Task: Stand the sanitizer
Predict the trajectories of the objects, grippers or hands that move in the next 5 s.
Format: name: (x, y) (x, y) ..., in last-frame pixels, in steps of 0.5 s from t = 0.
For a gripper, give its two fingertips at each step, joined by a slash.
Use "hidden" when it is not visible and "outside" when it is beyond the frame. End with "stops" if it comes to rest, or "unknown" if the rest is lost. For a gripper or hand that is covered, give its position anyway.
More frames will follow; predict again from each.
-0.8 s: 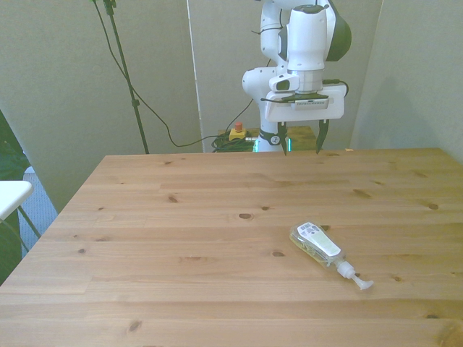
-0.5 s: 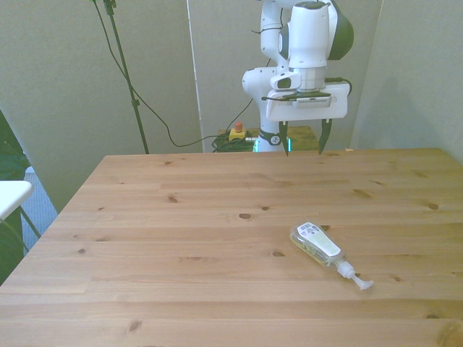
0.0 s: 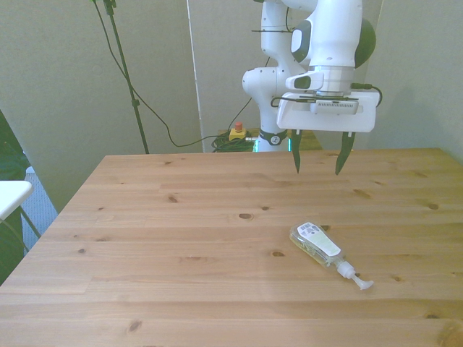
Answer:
clear sanitizer pump bottle: (323, 249) (323, 249) (323, 249) (323, 249) (323, 249) (323, 249) (321, 251) (320, 254) (340, 260) (347, 250) (357, 232)
robot gripper: (298, 173)/(336, 174) (312, 206)/(354, 207) (325, 240)/(370, 241) (331, 275)/(377, 271) (326, 281)/(371, 277) (323, 285)/(362, 280) (325, 284)/(351, 281) (323, 283)/(341, 284) (338, 259)/(359, 262) (346, 228)/(367, 231) (356, 211)/(375, 213)

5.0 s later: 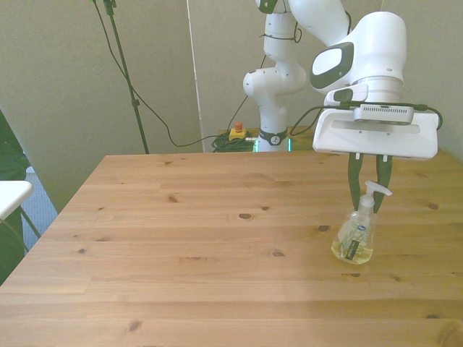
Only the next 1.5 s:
robot gripper: (356, 211)/(375, 213) (354, 214)/(371, 216) (347, 213)/(372, 216) (342, 210)/(382, 213)

